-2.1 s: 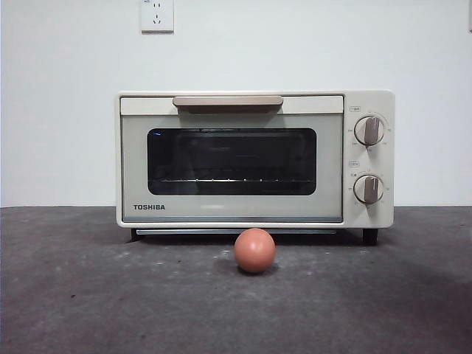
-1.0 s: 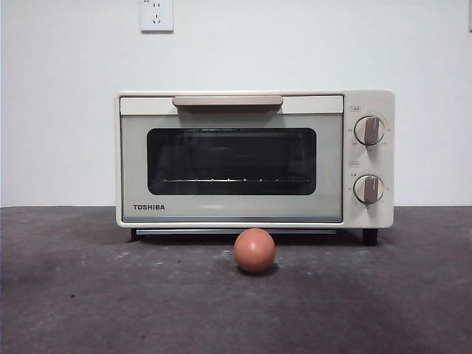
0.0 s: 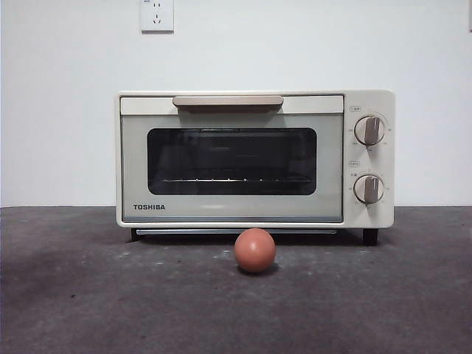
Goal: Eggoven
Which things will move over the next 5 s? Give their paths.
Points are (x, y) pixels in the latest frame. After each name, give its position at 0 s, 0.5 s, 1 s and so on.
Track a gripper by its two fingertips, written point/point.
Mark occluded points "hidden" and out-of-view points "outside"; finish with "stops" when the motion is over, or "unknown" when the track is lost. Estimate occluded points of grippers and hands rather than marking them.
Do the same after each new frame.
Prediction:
brown egg: (255, 250) (255, 250) (255, 250) (255, 250) (255, 250) (253, 243) (265, 189) (327, 34) hidden hidden hidden
left gripper: outside outside outside outside outside outside (35, 27)/(42, 18) (140, 39)/(145, 32) (188, 74)/(191, 68) (207, 94)/(211, 88) (229, 100)/(233, 95)
right gripper: outside outside (301, 90)/(351, 128) (238, 192)/(292, 212) (224, 244)/(279, 254) (224, 252)/(275, 257) (239, 196)/(284, 201) (295, 37)/(342, 58) outside outside outside

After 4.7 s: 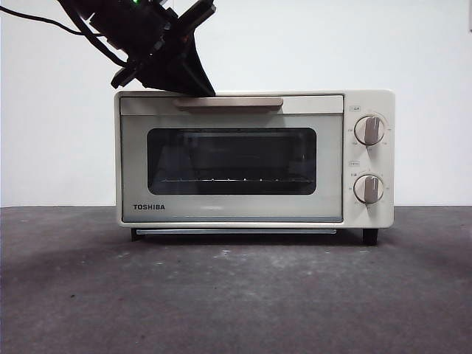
brown egg: hidden hidden hidden (378, 1) (331, 55) (283, 125) (271, 165) (271, 170) stops
toaster oven door: (232, 159) (231, 158) (226, 220) (224, 240) stops
left gripper: (212, 99)/(216, 94) (240, 101)/(244, 95) (263, 140)/(269, 133) (243, 84)/(250, 77) (149, 46)/(155, 39) (59, 84)/(67, 77) (49, 98)/(56, 90) (52, 95)/(59, 87) (52, 94)/(60, 86) (55, 115)/(61, 107) (74, 217)/(79, 209)
right gripper: outside outside outside (345, 0)/(392, 18) (303, 56)/(342, 75) (261, 127)/(299, 138) (251, 168)/(287, 176) (251, 172)/(286, 181) (251, 164)/(288, 174) (259, 99)/(296, 116) outside

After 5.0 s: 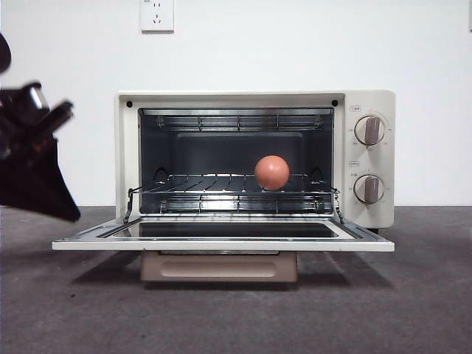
brown egg: (273, 173) (273, 173) (273, 162) (271, 163) stops
toaster oven door: (224, 240) (225, 239) (230, 193) (233, 163) (233, 159) stops
left gripper: (75, 222)/(80, 215) (93, 259)/(98, 252) (116, 229)/(120, 222) (131, 182)/(134, 176) (130, 159)/(133, 153) (111, 94)/(114, 88) (72, 49)/(77, 41) (42, 15)/(49, 5) (43, 16)/(49, 6) (42, 16)/(49, 5) outside
right gripper: outside outside outside outside outside outside outside (326, 33)/(334, 45) (326, 28)/(334, 39) (323, 17)/(331, 28) (323, 16)/(331, 27)

